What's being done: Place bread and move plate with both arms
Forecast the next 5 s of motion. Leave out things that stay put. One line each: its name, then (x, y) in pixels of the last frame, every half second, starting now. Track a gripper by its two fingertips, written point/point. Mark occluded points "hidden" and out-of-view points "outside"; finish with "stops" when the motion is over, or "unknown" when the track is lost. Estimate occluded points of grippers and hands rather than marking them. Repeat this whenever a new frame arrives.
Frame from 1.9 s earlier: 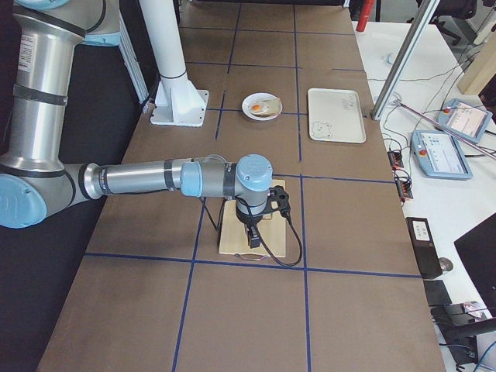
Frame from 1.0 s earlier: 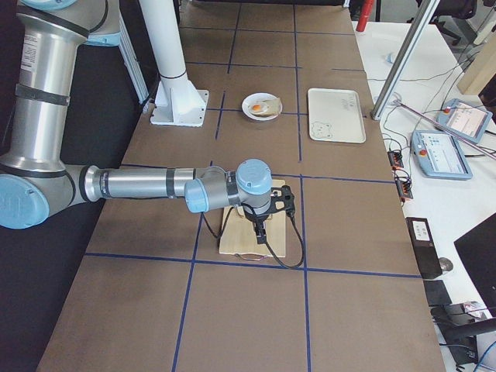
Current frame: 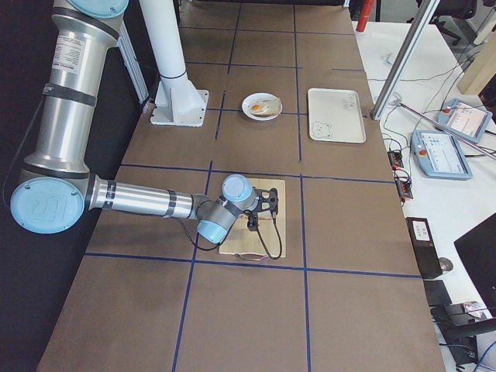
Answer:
bread slice: (255, 211) (255, 211) (255, 211) (255, 211) (255, 205) (261, 180) hidden hidden hidden (268, 97) (267, 101)
left gripper: (253, 230)/(254, 214) (248, 230)/(250, 212) (245, 229)/(247, 211) (245, 227)/(247, 214) (245, 221)/(246, 210) (251, 197)/(253, 187) (273, 152)/(273, 145) (269, 134)/(269, 127) (264, 118)/(264, 111) (259, 103)/(259, 96) (258, 108)/(258, 99)

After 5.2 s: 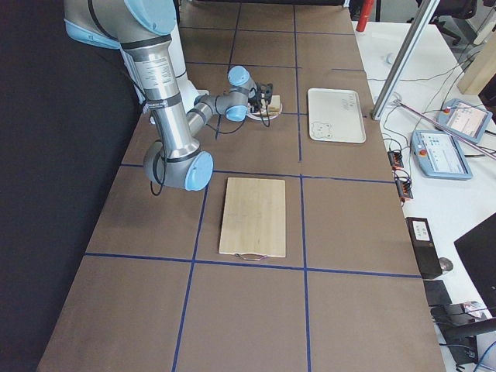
left gripper: (257, 109)/(257, 100) (264, 115)/(263, 108) (269, 133)/(267, 128) (272, 186)/(270, 181) (274, 239)/(273, 235) (259, 258)/(259, 254) stops
right gripper: outside outside outside outside outside (278, 26)/(280, 26) (271, 54)/(273, 53) (260, 76)/(263, 75) (253, 94)/(255, 92) (253, 97)/(256, 95) (260, 97)/(262, 95)

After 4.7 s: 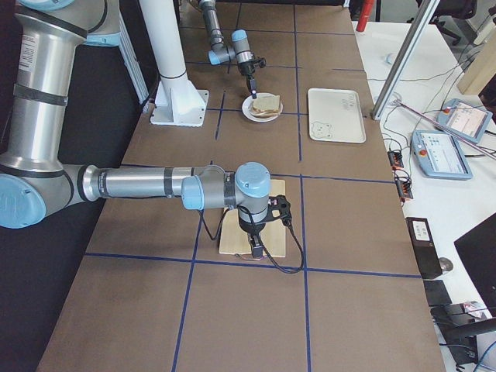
bread slice: (267, 102) (282, 100) (297, 98) (312, 96) (325, 98) (337, 99) (343, 100) stops
white plate with egg toast: (262, 107) (277, 105) (292, 102) (306, 100) (319, 102) (332, 104) (338, 105) stops
right gripper: (253, 98)/(256, 97) (266, 95)/(269, 94) (279, 93)/(282, 90) (291, 90)/(295, 88) (302, 94)/(307, 89) (312, 97)/(320, 91) (315, 87)/(323, 81) (312, 65)/(316, 63) (310, 42)/(312, 41) (309, 27)/(312, 26) outside

